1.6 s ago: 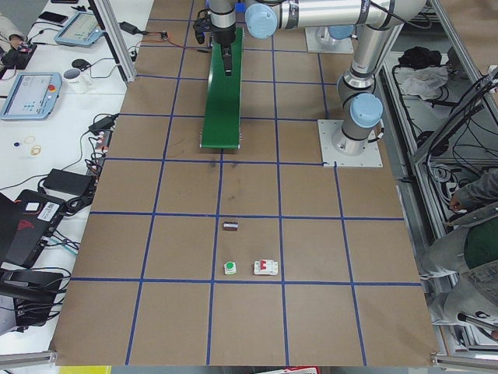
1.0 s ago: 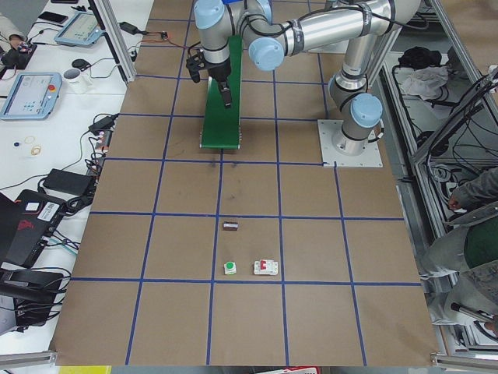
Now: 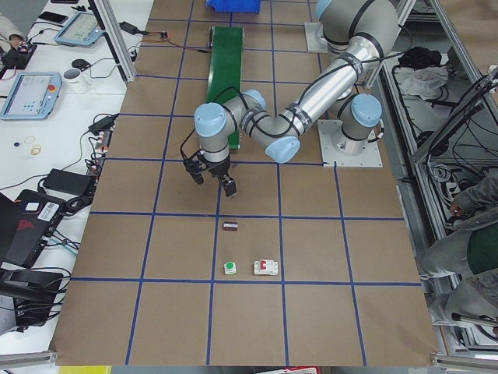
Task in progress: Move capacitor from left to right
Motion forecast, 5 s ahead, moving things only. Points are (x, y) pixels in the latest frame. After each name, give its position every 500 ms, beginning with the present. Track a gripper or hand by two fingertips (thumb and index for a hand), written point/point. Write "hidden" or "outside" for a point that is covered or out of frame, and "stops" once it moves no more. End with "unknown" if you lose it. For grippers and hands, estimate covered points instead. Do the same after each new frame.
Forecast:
robot's left gripper: (229, 194)/(216, 176) (222, 220)/(210, 202) (226, 226)/(209, 213) (233, 232)/(224, 214) (240, 230)/(236, 211) (233, 230)/(237, 210) (215, 227)/(222, 208) (215, 231)/(220, 211) (224, 238)/(228, 217) (228, 234)/(230, 214) (229, 233)/(231, 217)

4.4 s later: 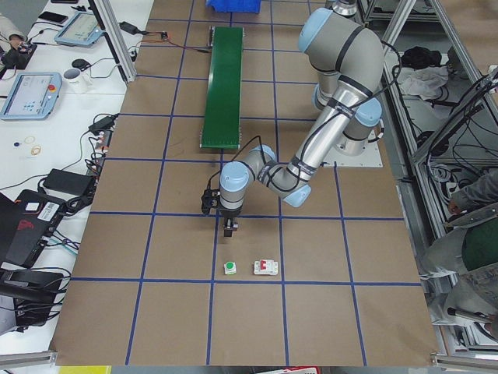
dark brown cylindrical capacitor: (230, 226) (230, 226) (228, 217) (225, 200) (221, 183) (219, 158) (217, 130) stops
human hand (seated person) on the left: (454, 210)/(449, 211) (454, 210)/(449, 211) (454, 210)/(449, 211) (454, 210)/(448, 211) (453, 210)/(448, 211) (454, 213)/(448, 215) (454, 218)/(448, 220) (463, 215)/(455, 219) (472, 210)/(463, 215) (479, 208)/(468, 214) (479, 210)/(468, 215)
human hand (seated person) on the right: (490, 317)/(486, 326) (490, 317)/(486, 326) (489, 318)/(484, 326) (488, 318)/(481, 327) (486, 319)/(478, 327) (488, 325)/(481, 332) (491, 332)/(485, 339) (482, 301)/(476, 306) (471, 262)/(464, 266) (465, 238)/(458, 240) (469, 240)/(461, 240)
robot's left gripper: (228, 234)/(230, 214) (229, 233)/(231, 216) (231, 231)/(232, 223) (230, 231)/(231, 223) (219, 199)/(220, 192) (219, 155)/(220, 149) (216, 134)/(218, 128) (215, 128)/(215, 123) (217, 132)/(216, 126) stops

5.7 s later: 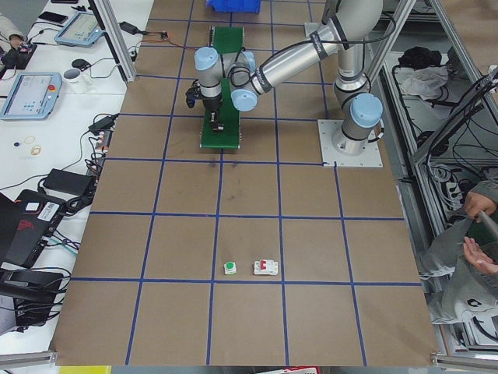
dark brown cylindrical capacitor: (217, 127) (218, 119) (219, 111) (219, 105) (219, 99) (220, 94) (220, 88) (221, 82) (222, 76) (222, 71) (223, 65)
human hand (seated person) on the left: (479, 213)/(469, 216) (477, 206)/(466, 208) (475, 199)/(464, 200) outside outside outside outside outside outside outside outside
human hand (seated person) on the right: (474, 242)/(465, 238) (476, 232)/(469, 223) (479, 221)/(472, 209) outside outside outside outside outside outside outside outside
robot's left gripper: (217, 132)/(218, 124) (206, 119)/(208, 105) (185, 83)/(188, 68) (185, 71)/(188, 57) (197, 67)/(196, 49) (224, 68)/(220, 49) (231, 76)/(228, 60) (235, 78)/(231, 61) stops
robot's right gripper: outside outside outside (236, 2)/outside (236, 14)/(235, 6) (234, 23)/(234, 15) (233, 28)/(233, 20) (232, 32)/(231, 26) (229, 35)/(229, 28) stops

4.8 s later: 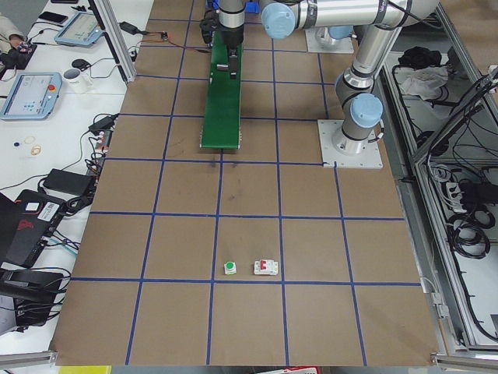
dark brown cylindrical capacitor: (223, 67) (223, 62) (224, 58) (224, 53) (224, 48) (225, 43) hidden hidden hidden hidden hidden
robot's right gripper: (229, 38)/(229, 32) (229, 39)/(229, 32) (229, 40)/(228, 33) (228, 40)/(228, 34) (228, 41)/(227, 35) (228, 44)/(227, 38) (226, 47)/(226, 42) (223, 39)/(223, 36) (225, 13)/(225, 10) outside outside

